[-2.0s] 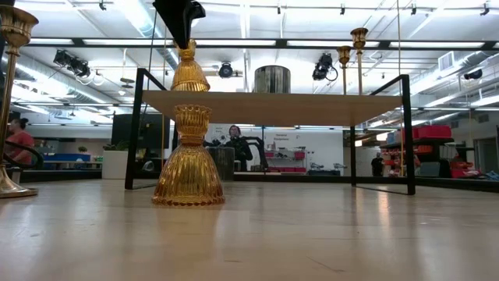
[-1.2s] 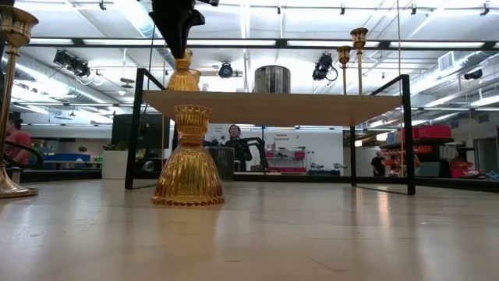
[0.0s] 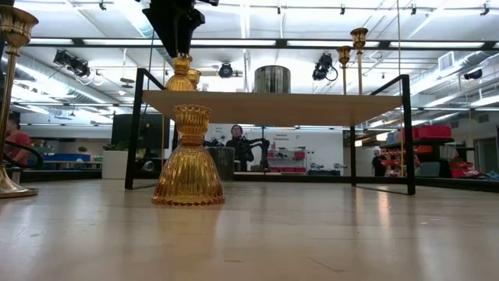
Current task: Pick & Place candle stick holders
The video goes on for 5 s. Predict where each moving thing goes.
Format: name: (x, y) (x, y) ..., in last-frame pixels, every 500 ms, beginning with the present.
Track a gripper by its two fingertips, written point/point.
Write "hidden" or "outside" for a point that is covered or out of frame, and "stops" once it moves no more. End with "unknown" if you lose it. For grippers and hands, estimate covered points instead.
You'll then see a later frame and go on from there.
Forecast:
robot's left gripper: (184, 60)/(174, 57) (184, 54)/(172, 50) (189, 30)/(181, 20) (182, 39)/(180, 36) (180, 39)/(180, 38) (173, 63)/(173, 62) (176, 66)/(176, 66) (175, 65)/(174, 65) (196, 24)/(196, 24) outside outside

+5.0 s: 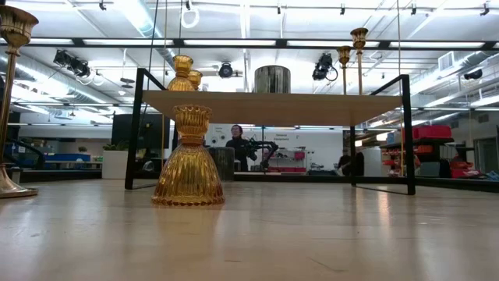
robot's left gripper: outside outside outside outside outside (66, 12)/outside (67, 22)/outside (42, 47)/outside (37, 43)/outside (29, 38)/outside (24, 36)/outside

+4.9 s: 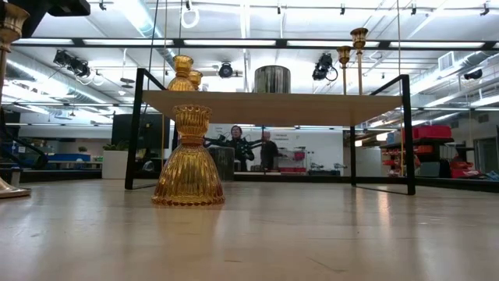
tall brass candlestick: (1, 103) (0, 92) (22, 62) (61, 38) (112, 26) (177, 14) (226, 11) (249, 9) (274, 5) (296, 2) (294, 2)
robot's left gripper: (24, 36)/outside (11, 32)/outside (29, 2)/outside outside outside outside outside outside outside outside outside

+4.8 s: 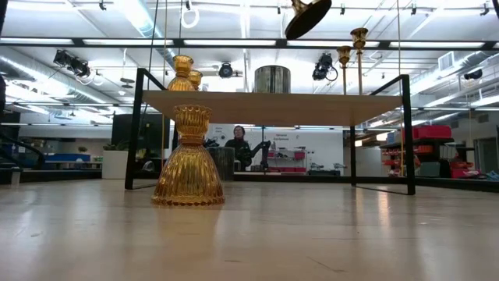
tall brass candlestick: (295, 2) (294, 2) (294, 2) (298, 0) hidden (286, 0) (287, 42) (281, 166) (310, 180) (303, 180) (296, 180)

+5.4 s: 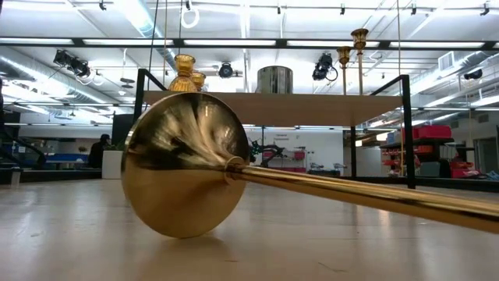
robot's left gripper: outside outside outside outside outside outside (332, 52)/outside (316, 139)/(232, 136) (293, 189)/(202, 214) (272, 200)/(228, 213) (253, 205)/(235, 209)

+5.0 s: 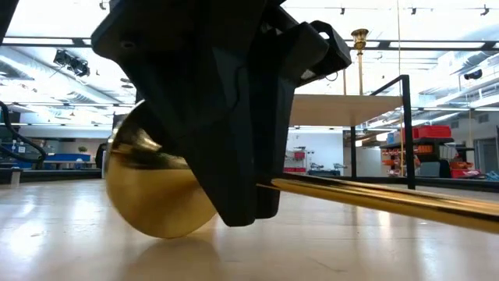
tall brass candlestick: (287, 183) (270, 183) (285, 91) hidden hidden hidden hidden hidden hidden hidden hidden
robot's left gripper: (253, 205)/(235, 209) (234, 208)/(226, 209) (265, 123)/(259, 121) outside outside outside outside outside outside outside outside

